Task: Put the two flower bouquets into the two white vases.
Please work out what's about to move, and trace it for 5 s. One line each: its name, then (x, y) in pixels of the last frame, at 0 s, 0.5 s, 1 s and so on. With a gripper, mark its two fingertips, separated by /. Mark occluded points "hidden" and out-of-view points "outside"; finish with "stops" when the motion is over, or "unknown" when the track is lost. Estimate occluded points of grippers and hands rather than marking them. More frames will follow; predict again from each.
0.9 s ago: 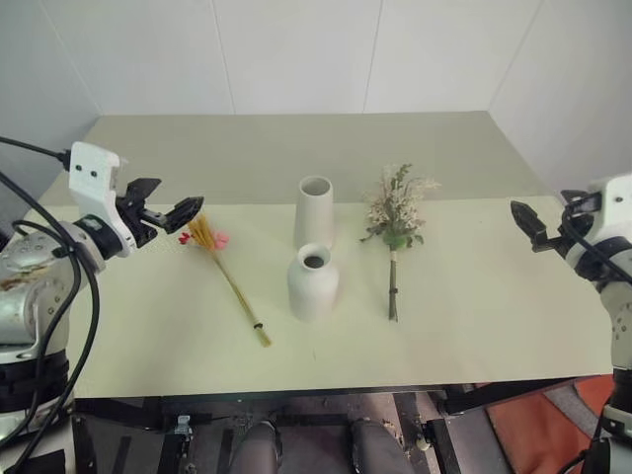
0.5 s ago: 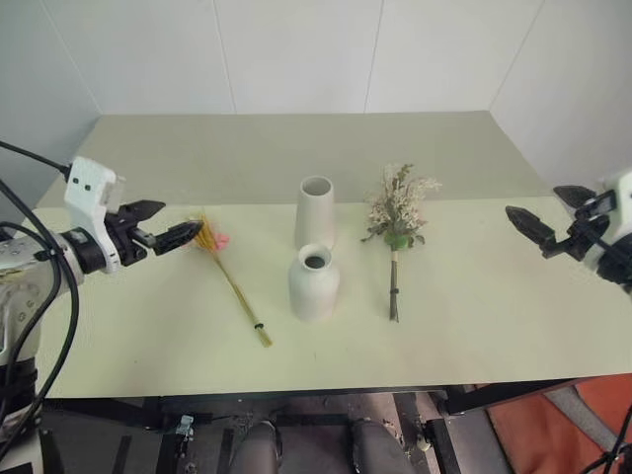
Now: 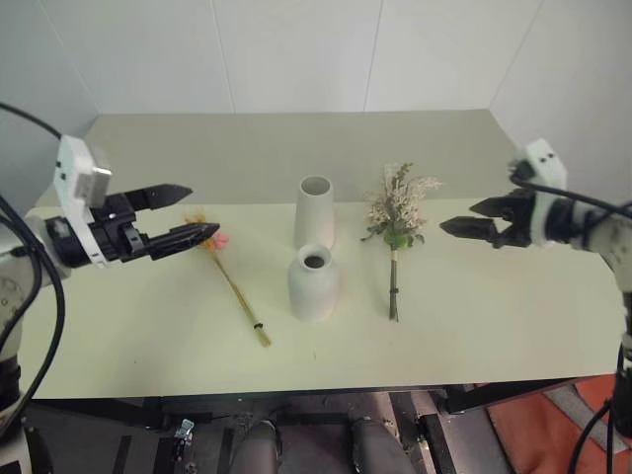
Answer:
pink rose and white flower bouquet: (397, 227) (397, 227) (402, 209) (408, 191) (375, 88) (321, 24) (307, 56) (293, 89) (283, 115) (292, 114) (301, 114)
yellow wheat bouquet with pink flowers: (221, 267) (220, 265) (218, 266) (216, 268) (211, 270) (208, 271) (208, 271) (208, 271) (208, 271) (216, 269) (223, 267)
left gripper: (193, 191)/(220, 226) (207, 162)/(224, 204) (208, 168)/(221, 211) (209, 174)/(218, 217) (200, 180)/(206, 223) (193, 185)/(196, 228) (196, 192)/(204, 230) (199, 200)/(212, 232) (205, 214)/(226, 239) (219, 234)/(227, 255) (232, 255)/(227, 271)
right gripper: (439, 226)/(469, 208) (396, 240)/(417, 224) (400, 234)/(413, 223) (404, 228)/(409, 221) (358, 135)/(363, 130) (298, 67)/(303, 64) (315, 106)/(328, 94) (332, 145)/(353, 124) (354, 183)/(380, 152) (365, 196)/(386, 163) (376, 208)/(392, 174)

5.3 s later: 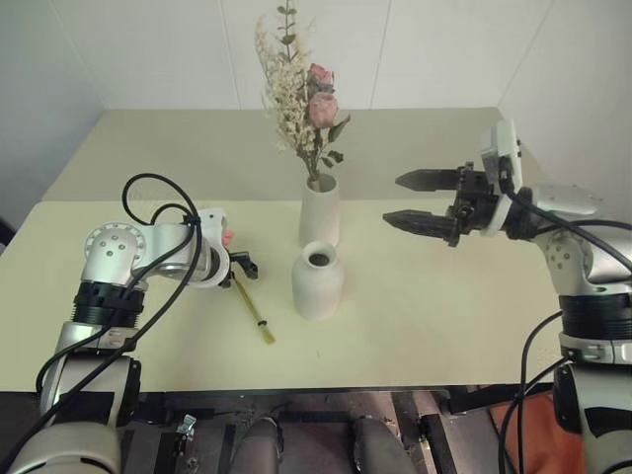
yellow wheat bouquet with pink flowers: (227, 266) (232, 249) (218, 204) (173, 88) (201, 40) (263, 44) (319, 67) (330, 79) (331, 89) (344, 137) (356, 184)
left gripper: (240, 267)/(227, 280) (240, 257)/(231, 267) (224, 229)/(218, 234) (189, 130)/(189, 134) (220, 74)/(225, 78) (282, 96)/(288, 100) (331, 128)/(336, 132) (339, 144)/(344, 148) (338, 155)/(343, 159) (331, 185)/(334, 201) (282, 203)/(286, 241)
right gripper: (382, 216)/(395, 181) (384, 215)/(398, 181) (388, 212)/(404, 180) (399, 218)/(417, 188) (413, 224)/(432, 195) (437, 253)/(445, 219) (454, 275)/(451, 234) (455, 270)/(452, 226) (454, 262)/(453, 218) (451, 264)/(451, 220) (450, 269)/(449, 226)

